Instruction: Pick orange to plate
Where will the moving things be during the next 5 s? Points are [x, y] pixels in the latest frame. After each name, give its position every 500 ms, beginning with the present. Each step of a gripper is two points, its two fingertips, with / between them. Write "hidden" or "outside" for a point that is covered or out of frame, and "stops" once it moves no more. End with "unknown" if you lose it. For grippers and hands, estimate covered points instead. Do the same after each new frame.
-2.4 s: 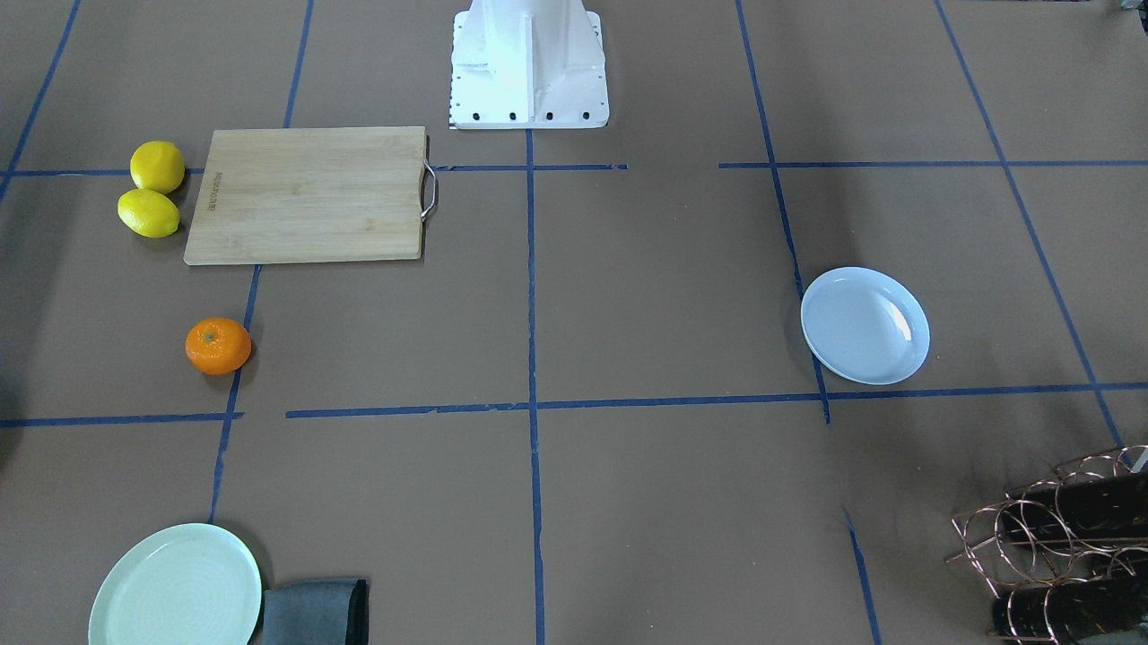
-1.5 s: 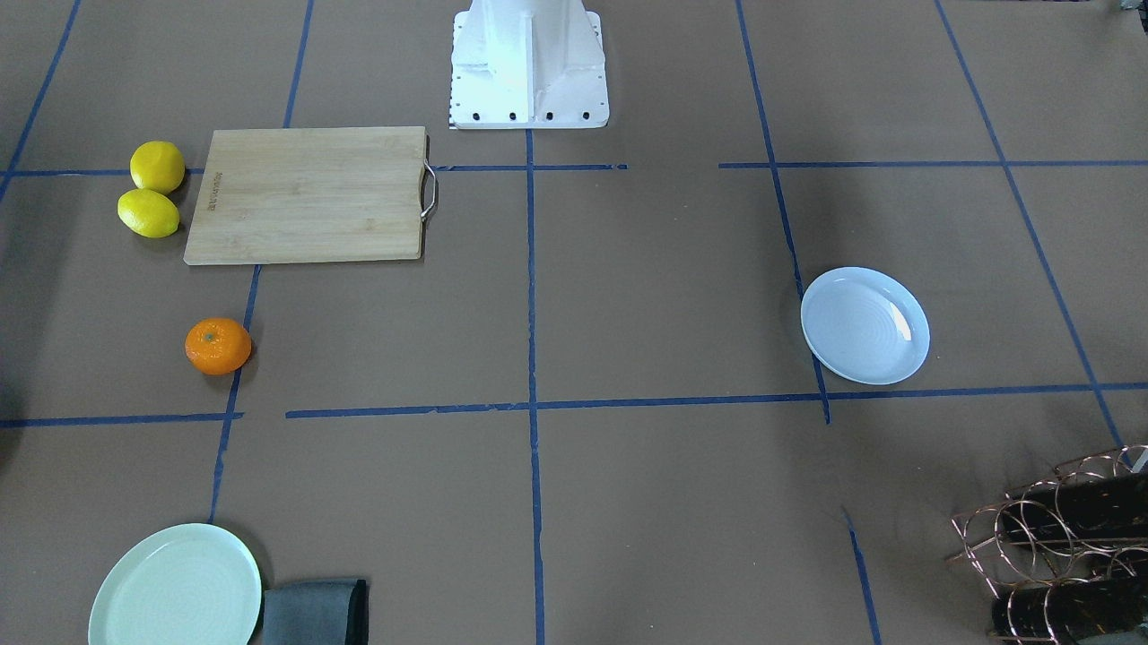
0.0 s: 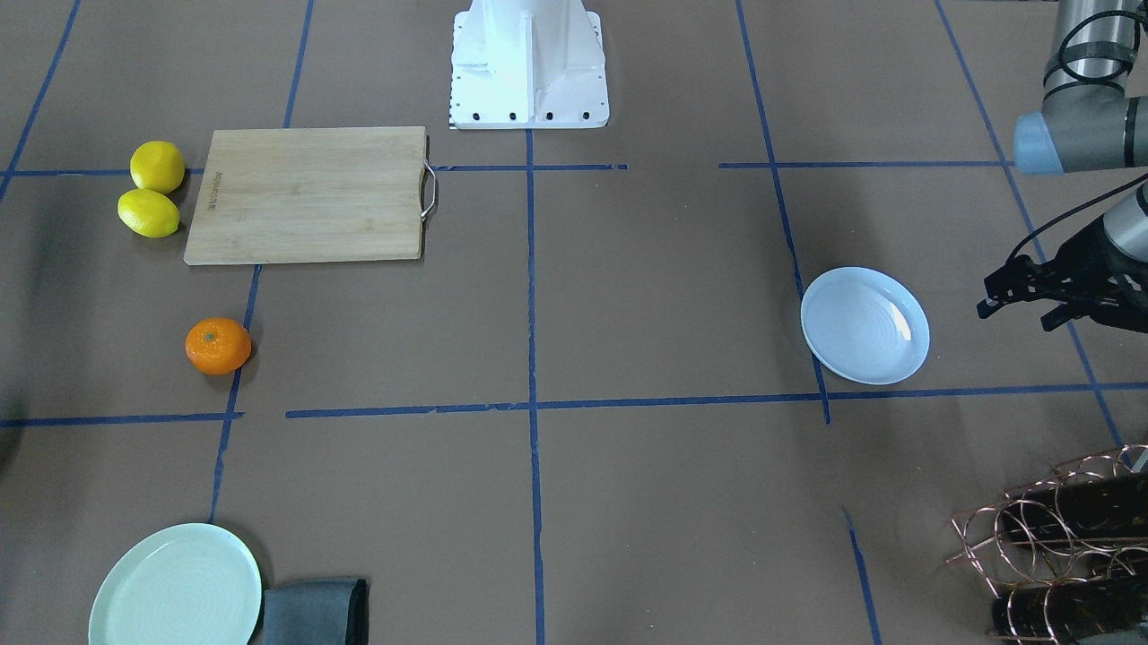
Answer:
pale blue plate: [865, 324] [865, 324] [865, 324] [865, 324] [865, 324] [852, 324] [829, 324] [785, 326] [667, 331] [568, 336] [556, 341]
robot's left gripper: [1007, 328]/[949, 319] [968, 329]/[917, 325] [945, 331]/[911, 328] [935, 332]/[905, 329] [928, 331]/[904, 328] [914, 328]/[913, 328] [903, 311]/[902, 310] [844, 329]/[842, 329] [683, 318]/[682, 319] [601, 323]/[599, 323] [594, 317]/[578, 319]
robot's right gripper: outside [13, 340]/outside [36, 341]/outside [55, 338]/outside [69, 335]/[4, 338] [73, 336]/[8, 339] [79, 336]/[14, 340] [120, 344]/[53, 346] [216, 339]/[150, 341] [239, 331]/[175, 335] [243, 330]/[179, 334]

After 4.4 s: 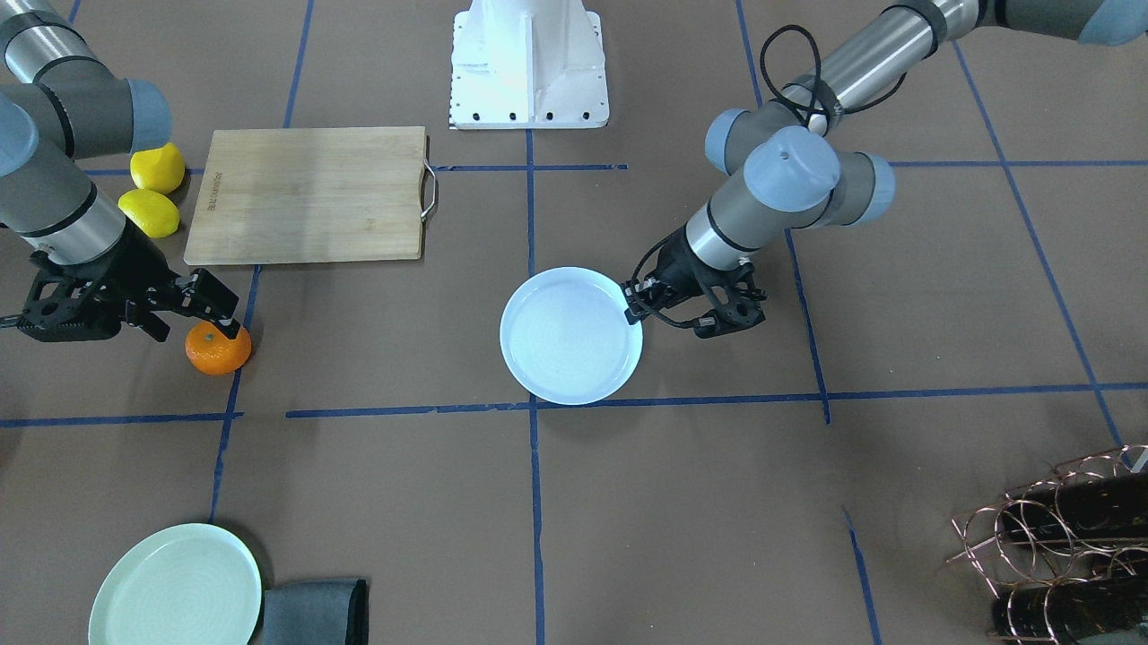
pale blue plate: [570, 335] [558, 340] [546, 345] stops
robot's left gripper: [606, 322]/[604, 323] [594, 319]/[583, 321] [620, 310]/[571, 314] [637, 307]/[585, 312] [642, 306]/[590, 311] stops
robot's right gripper: [238, 332]/[173, 336] [242, 330]/[178, 334] [259, 328]/[194, 332] [252, 330]/[186, 331] [255, 347]/[188, 349] [251, 359]/[182, 363] [243, 360]/[174, 365] [237, 360]/[168, 364] [248, 358]/[179, 363] [249, 353]/[181, 358] [256, 348]/[192, 353]

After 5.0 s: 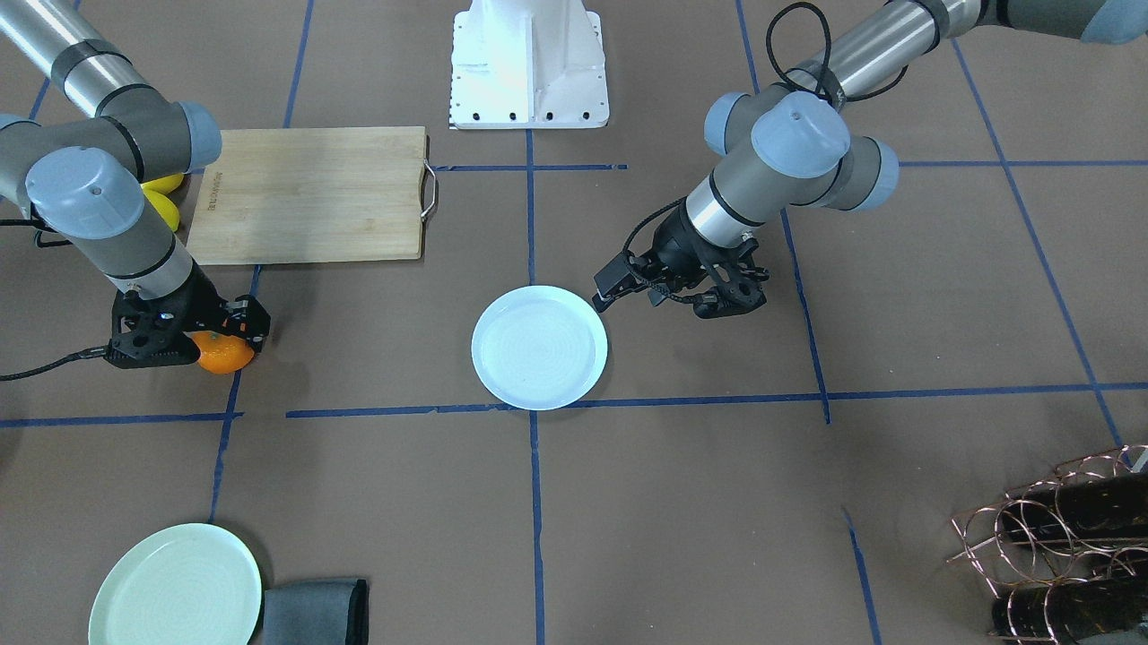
orange: [222, 346] [232, 337] [242, 328] [337, 327] [438, 326] [538, 324] [541, 328] stops
robot's left gripper: [648, 302]/[596, 306] [650, 301]/[599, 304] [720, 305]/[667, 304] [884, 334]/[826, 324] [1106, 344]/[1030, 326] outside/[1138, 310] outside outside outside outside outside
robot's right gripper: [256, 348]/[192, 353] [259, 337]/[206, 344] [304, 319]/[249, 327] [423, 309]/[369, 316] [522, 325]/[469, 330] [560, 327]/[510, 331] [573, 328]/[511, 335] [548, 322]/[482, 328] [370, 269]/[287, 278] [183, 265]/[88, 283] [1, 257]/outside

